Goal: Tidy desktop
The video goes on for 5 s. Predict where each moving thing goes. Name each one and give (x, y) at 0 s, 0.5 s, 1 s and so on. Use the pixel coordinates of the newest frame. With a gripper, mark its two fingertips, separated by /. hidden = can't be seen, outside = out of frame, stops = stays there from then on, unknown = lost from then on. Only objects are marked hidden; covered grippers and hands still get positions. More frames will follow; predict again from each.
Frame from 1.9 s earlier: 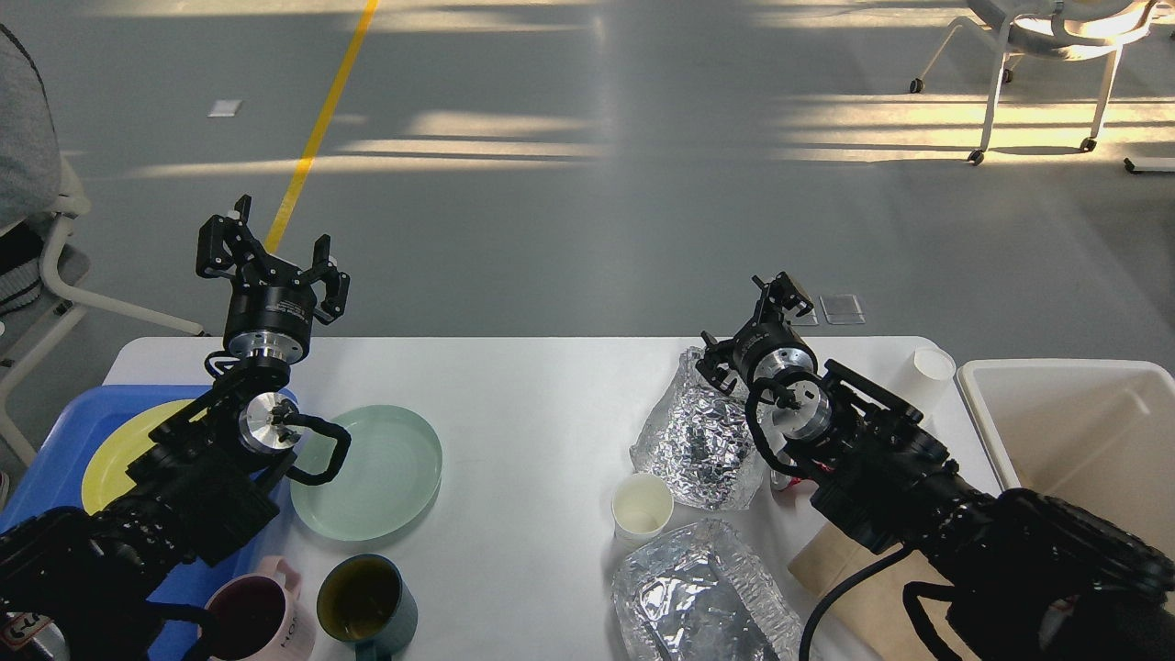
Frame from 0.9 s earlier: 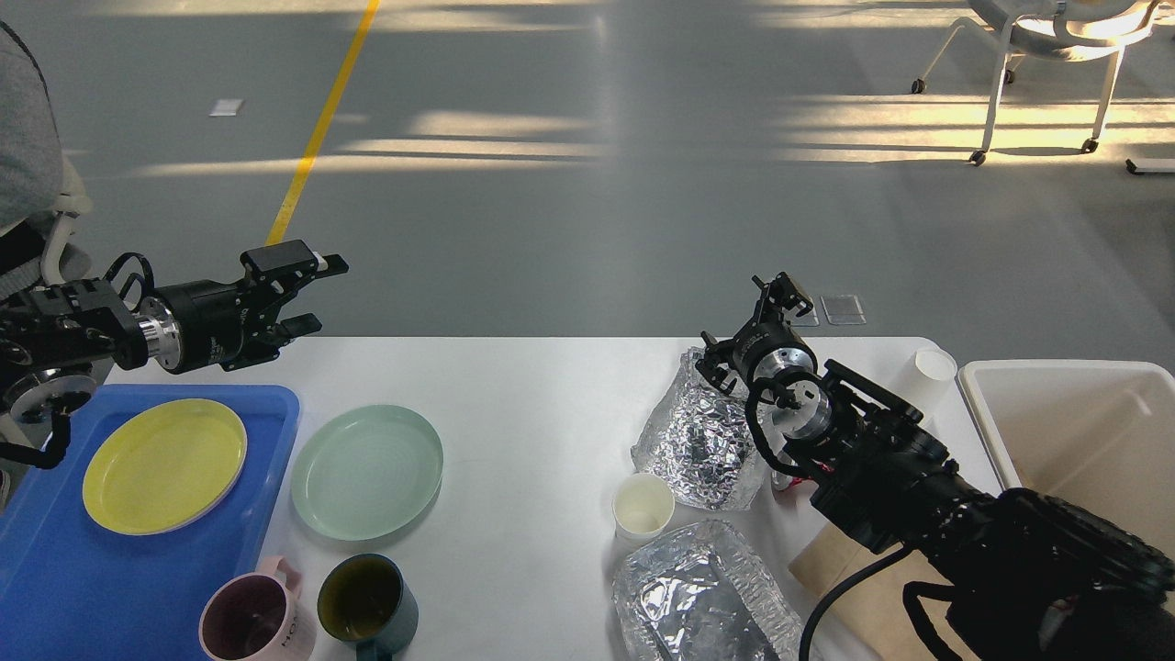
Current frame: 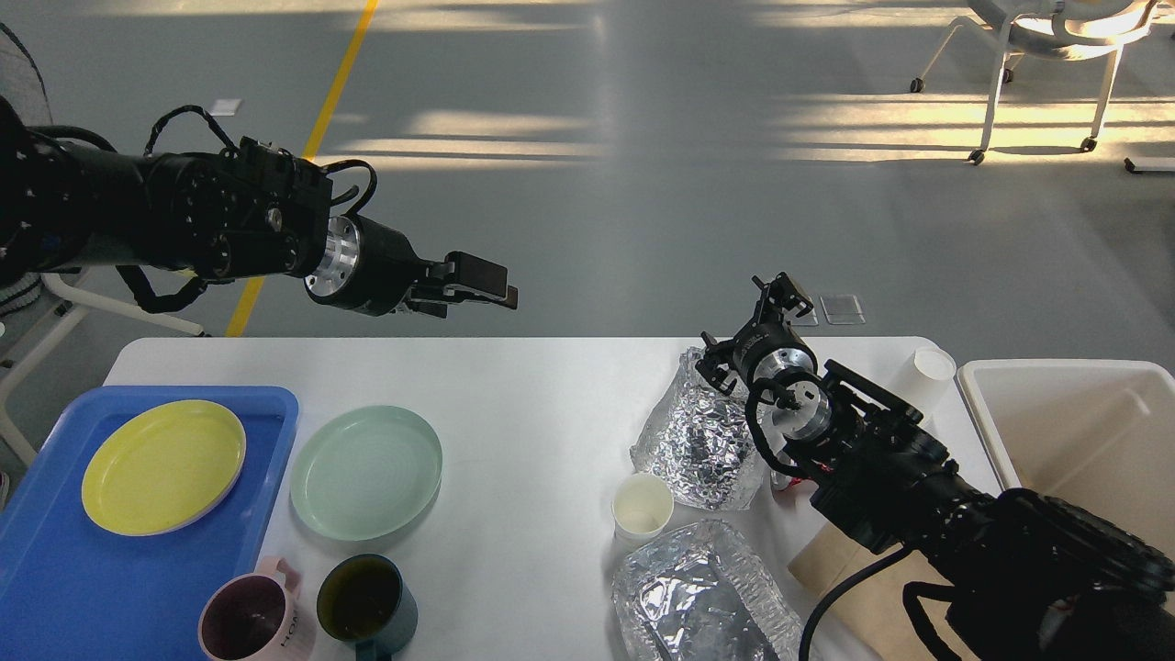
robot's left gripper: (511, 295)/(445, 302) (507, 304)/(424, 301) (474, 299)/(376, 300) (292, 344)/(176, 317) (297, 367)/(185, 339) (318, 481)/(228, 457) (349, 548)/(267, 523) (376, 567)/(304, 537) (364, 581)/(326, 555) (354, 582)/(345, 576) (352, 573)/(352, 573)

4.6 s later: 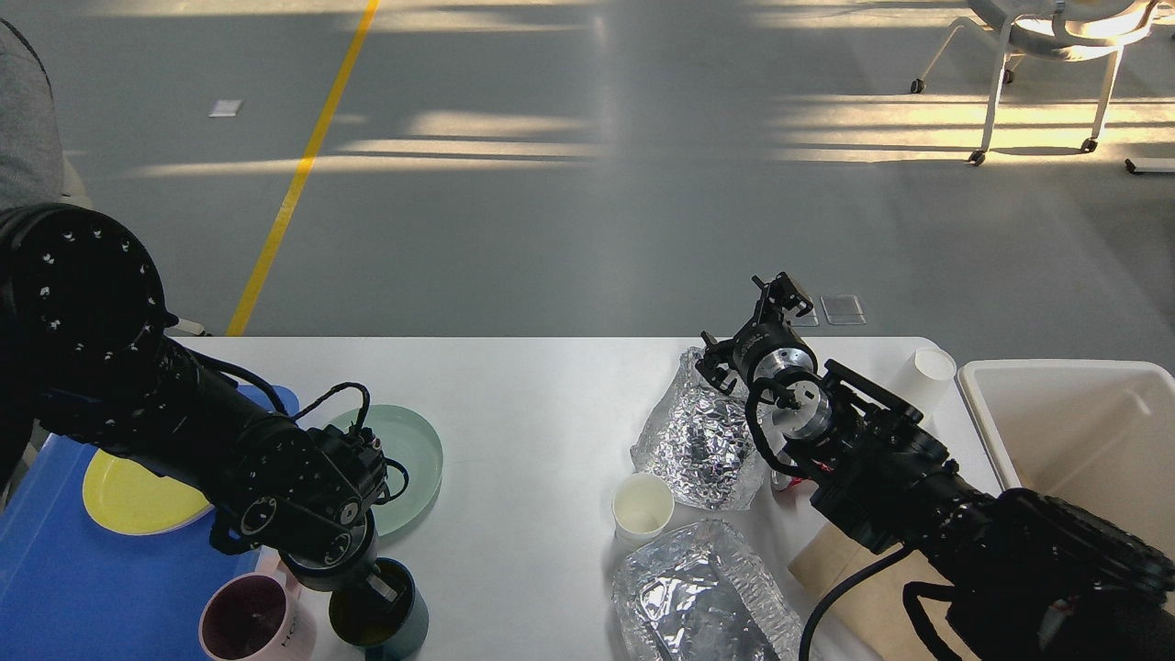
dark teal mug: (378, 613) (380, 604) (391, 509) (336, 395) (315, 218) (214, 218) (48, 325) (1, 504) (11, 587) (11, 621) (9, 628)
robot's left gripper: (352, 582)/(347, 578) (359, 567)/(359, 567) (366, 474)/(366, 474) (300, 348)/(299, 348) (293, 107)/(293, 107) (154, 220)/(154, 220) outside outside outside outside outside

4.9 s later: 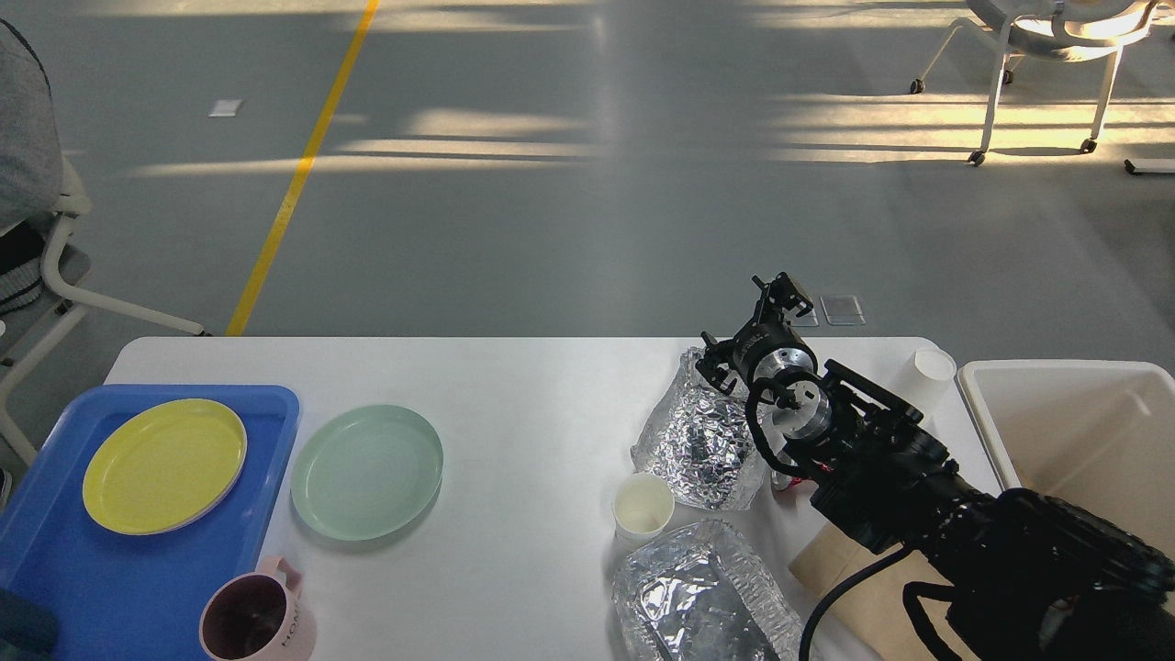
robot's left gripper: outside outside (87, 350)/outside (210, 110)/(114, 116) outside outside (265, 367)/(179, 355) (239, 502)/(153, 495) (221, 570)/(129, 563) (179, 644)/(82, 632) (213, 617)/(122, 609)

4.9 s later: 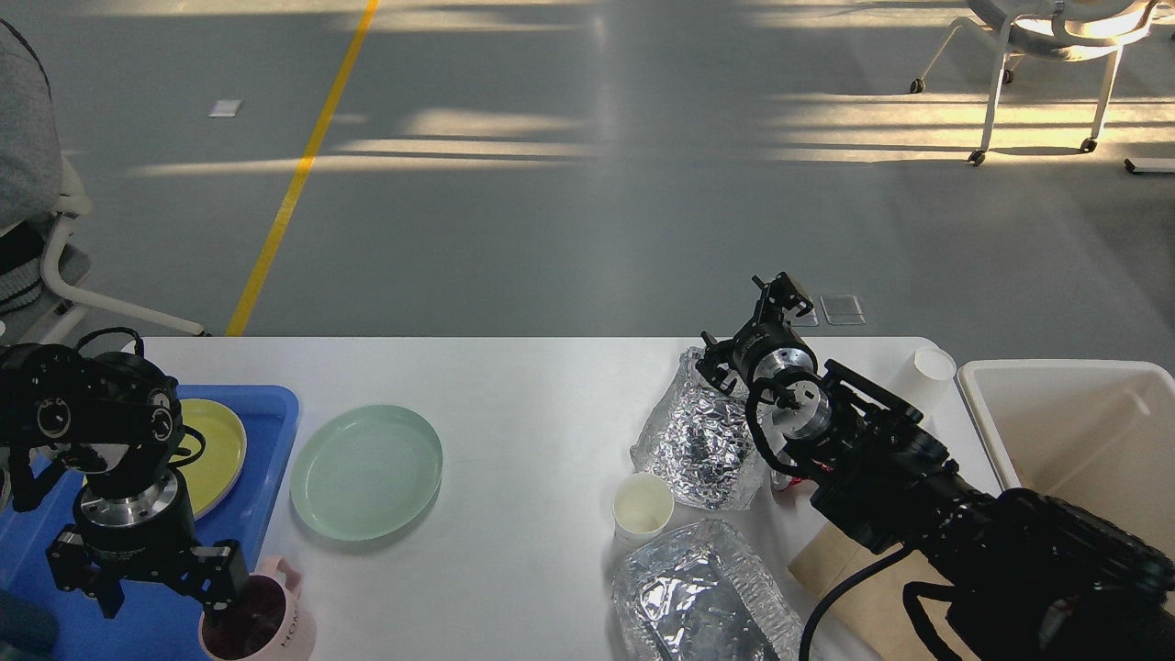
pink mug: (257, 617) (257, 617) (264, 613) (277, 608) (289, 596) (283, 389) (244, 173) (195, 248) (145, 322) (63, 526) (67, 596)
robot's left gripper: (206, 616)/(114, 608) (239, 619)/(158, 613) (216, 630)/(203, 628) (217, 629)/(217, 629) (246, 596)/(246, 596) (250, 392)/(250, 392) (181, 105)/(180, 105) (175, 7)/(175, 7) (95, 300)/(95, 300) outside (15, 637)/(3, 640)

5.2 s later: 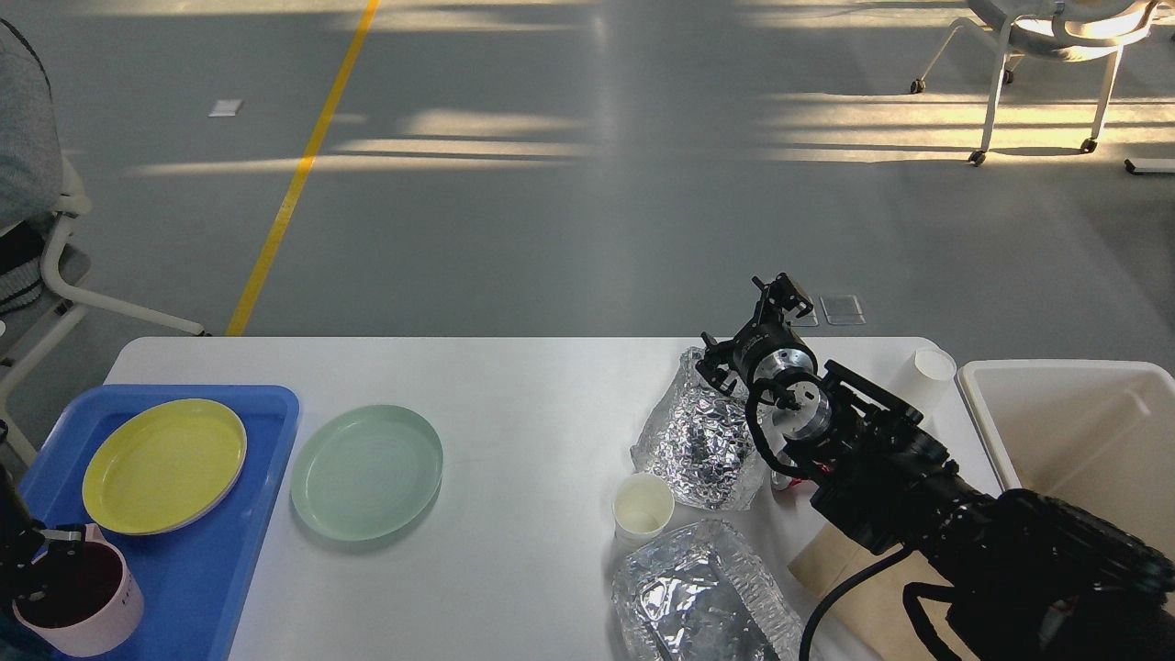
robot's left gripper: (30, 612)/(16, 616) (67, 602)/(53, 606) (82, 556)/(49, 565) (131, 352)/(78, 358) (259, 96)/(165, 90) outside (359, 42)/(237, 23) (385, 239)/(293, 232) (353, 419)/(268, 412) (317, 501)/(234, 511) (313, 517)/(235, 547)

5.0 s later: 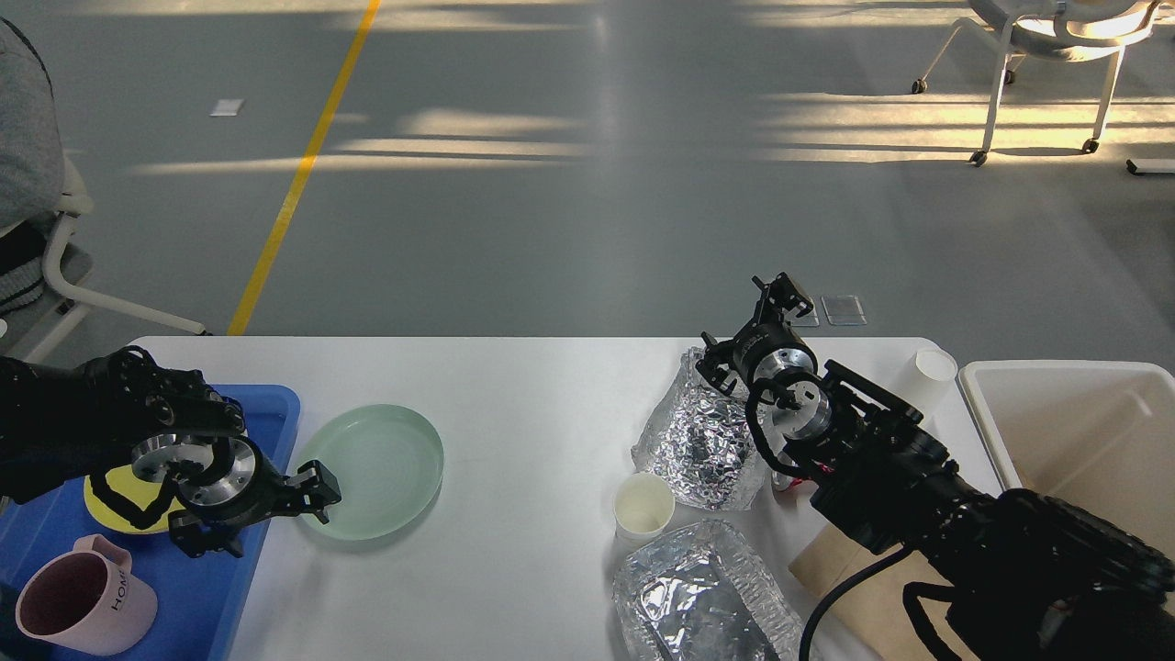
pale green plate: (367, 472) (367, 472) (371, 477) (385, 495) (390, 508) (387, 507) (387, 507) (388, 507) (391, 505) (396, 521) (402, 533)
robot's left gripper: (318, 516)/(241, 546) (346, 513)/(285, 551) (344, 516)/(311, 541) (325, 544)/(325, 544) (311, 550)/(311, 550) (299, 507)/(299, 507) (307, 534)/(269, 551) (309, 536)/(273, 555) (322, 548)/(316, 552) stops

